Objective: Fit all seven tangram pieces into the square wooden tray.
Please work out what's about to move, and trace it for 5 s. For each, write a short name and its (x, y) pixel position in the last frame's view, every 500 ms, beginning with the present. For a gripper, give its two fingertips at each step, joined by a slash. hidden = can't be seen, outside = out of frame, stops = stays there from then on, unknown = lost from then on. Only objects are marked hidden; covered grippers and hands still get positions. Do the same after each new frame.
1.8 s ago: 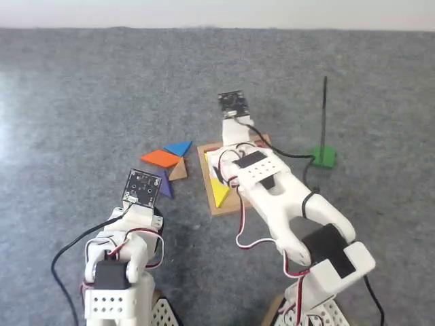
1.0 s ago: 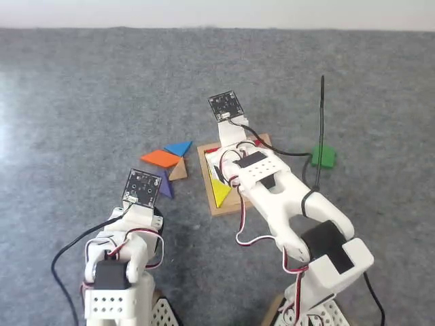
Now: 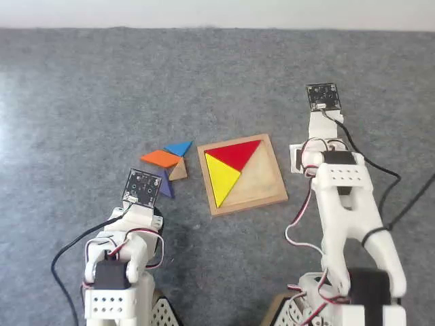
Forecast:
left gripper: (138, 219)/(159, 221) (138, 217)/(158, 222) (137, 216)/(157, 223) (135, 211)/(154, 220) (131, 188)/(149, 198) (147, 147)/(165, 164) (149, 154)/(166, 170) (150, 156)/(166, 170) (150, 149)/(166, 161) (157, 154)/(175, 164) (157, 156)/(176, 166)
right gripper: (304, 168)/(320, 166) (312, 186)/(328, 185) (320, 204)/(336, 203) (324, 216)/(340, 215) stops

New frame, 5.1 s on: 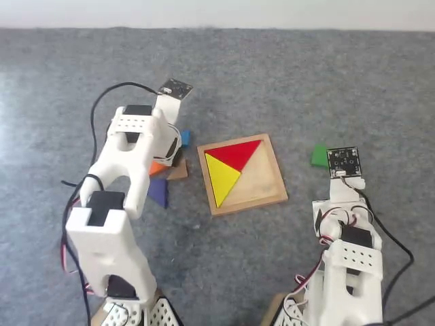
orange parallelogram: (164, 162) (162, 163) (161, 161) (160, 159) (160, 159) (160, 158) (194, 160) (227, 163) (255, 165) (258, 164) (260, 163)
small tan triangle: (179, 172) (184, 175) (186, 177) (187, 179) (187, 179) (187, 179) hidden hidden hidden hidden (187, 179)
left gripper: (157, 156)/(176, 166) (156, 156)/(179, 170) (151, 146)/(172, 159) (145, 135)/(164, 149) (152, 150)/(173, 166) (154, 151)/(167, 168) (187, 155)/(201, 168) (221, 158)/(235, 168) (247, 160)/(262, 167) (245, 156)/(262, 162) (242, 153)/(262, 157)

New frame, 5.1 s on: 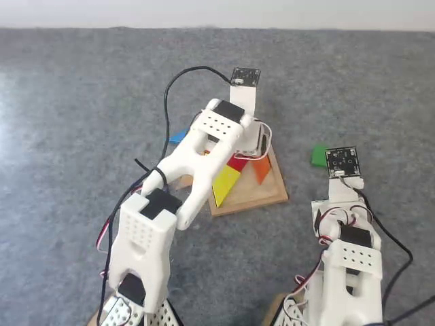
left gripper: (242, 152)/(262, 156) (157, 117)/(179, 120) (150, 169)/(171, 183) (168, 180)/(187, 192) (177, 183)/(197, 197) (180, 180)/(199, 195) (183, 180)/(201, 194) (187, 183)/(204, 197) (184, 183)/(201, 197) (179, 183)/(197, 197) (186, 185)/(203, 199)

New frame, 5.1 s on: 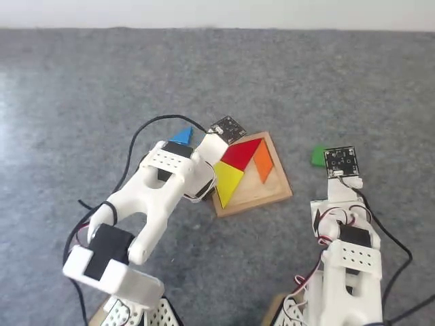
small tan triangle: hidden hidden hidden hidden (184, 178) (185, 170) (194, 165) (231, 168) (261, 171) (259, 175) (258, 179)
left gripper: (188, 186)/(206, 200) (189, 184)/(205, 197) (186, 181)/(201, 193) (182, 178)/(197, 189) (177, 174)/(192, 185) (179, 167)/(193, 177) (188, 161)/(202, 171) (225, 163)/(239, 172) (255, 165)/(269, 173) (256, 166)/(271, 174) (256, 167)/(273, 176)

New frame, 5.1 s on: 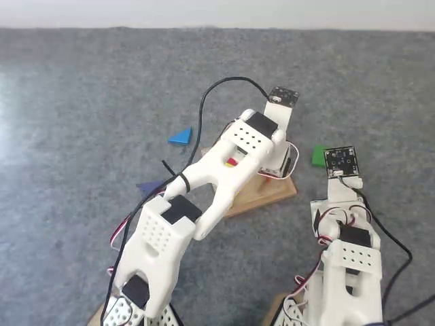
small tan triangle: (258, 180) (256, 180) (256, 180) (257, 180) (256, 175) (257, 166) stops
purple triangle: (158, 193) (158, 193) (158, 193) (158, 193) (158, 193) (158, 193) (158, 193) (158, 193) (163, 195) (170, 196) (170, 196)
left gripper: (256, 168)/(274, 176) (253, 171)/(270, 182) (246, 174)/(262, 186) (237, 173)/(252, 185) (229, 172)/(244, 185) (211, 153)/(227, 165) (154, 162)/(176, 169) (135, 186)/(164, 189) (146, 188)/(177, 192) (162, 181)/(190, 187) (165, 165)/(189, 171)

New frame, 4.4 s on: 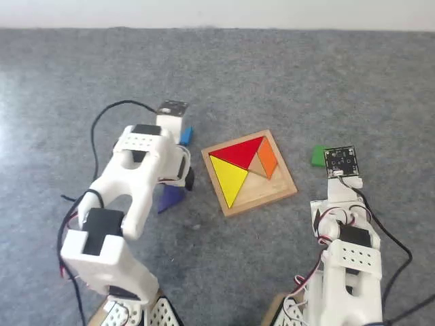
small blue triangle: (183, 137) (181, 140) (178, 143) (175, 147) (167, 160) (159, 173) hidden (151, 172) (149, 172) (149, 171) (159, 171)
left gripper: (162, 184)/(190, 190) (164, 168)/(189, 174) (167, 152)/(189, 158) (168, 142)/(188, 148) (161, 153)/(180, 161) (155, 165)/(173, 174) (160, 174)/(178, 183) (144, 166)/(162, 175) (143, 166)/(158, 175) (143, 166)/(156, 173) (153, 166)/(165, 172)

